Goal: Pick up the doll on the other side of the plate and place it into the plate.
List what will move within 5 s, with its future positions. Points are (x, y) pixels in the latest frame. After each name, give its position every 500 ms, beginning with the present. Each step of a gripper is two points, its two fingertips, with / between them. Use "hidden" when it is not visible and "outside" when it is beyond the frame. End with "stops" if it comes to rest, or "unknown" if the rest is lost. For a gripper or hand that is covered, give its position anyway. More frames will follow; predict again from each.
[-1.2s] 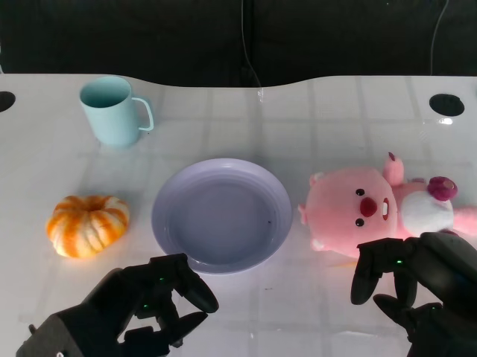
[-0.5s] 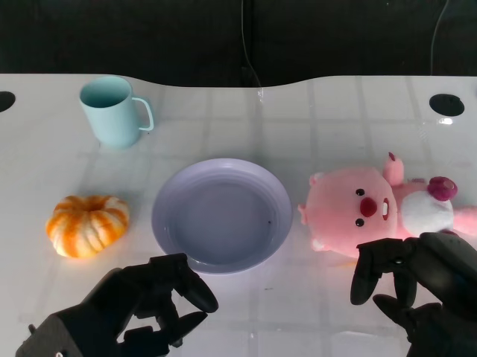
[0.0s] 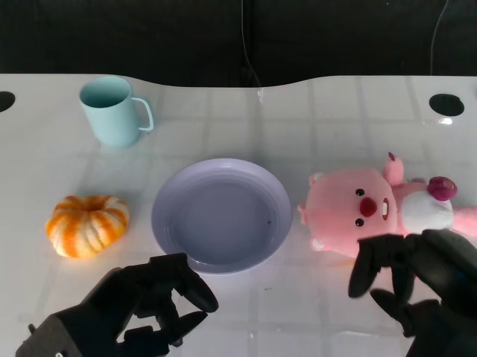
pink plush doll: (382, 213) (382, 213) (382, 213) (382, 213) (380, 207) (378, 201) (375, 194) (372, 191) (370, 167) (358, 140) (295, 146)
left gripper: (206, 314)/(216, 309) (206, 314)/(215, 309) (209, 315)/(219, 312) (213, 318)/(223, 314) stops
right gripper: (371, 292)/(353, 296) (374, 246)/(347, 213) (401, 251)/(388, 155) (416, 262)/(399, 162) (413, 247)/(395, 167) (410, 232)/(392, 172) (406, 219)/(389, 173) (404, 216)/(388, 171) (402, 196)/(390, 147) (391, 170)/(377, 115) (330, 167)/(312, 116)

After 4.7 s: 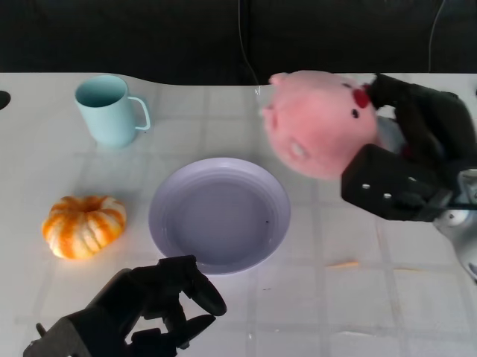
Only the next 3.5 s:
pink plush doll: (350, 131) (258, 155) (211, 178) (192, 190) (196, 191) stops
purple plate: (221, 216) (221, 216) (211, 216) (203, 216) stops
left gripper: (215, 317)/(224, 312) (215, 318)/(224, 315) (221, 321)/(230, 318) (221, 321)/(230, 318) (223, 319)/(232, 315) (227, 318)/(237, 315) (220, 315)/(230, 311) (219, 318)/(229, 314)
right gripper: (384, 160)/(368, 102) (294, 173)/(274, 125) (247, 190)/(227, 149) (240, 199)/(212, 122) (262, 202)/(231, 121) (315, 241)/(288, 182) (375, 277)/(345, 274) (396, 291)/(379, 303)

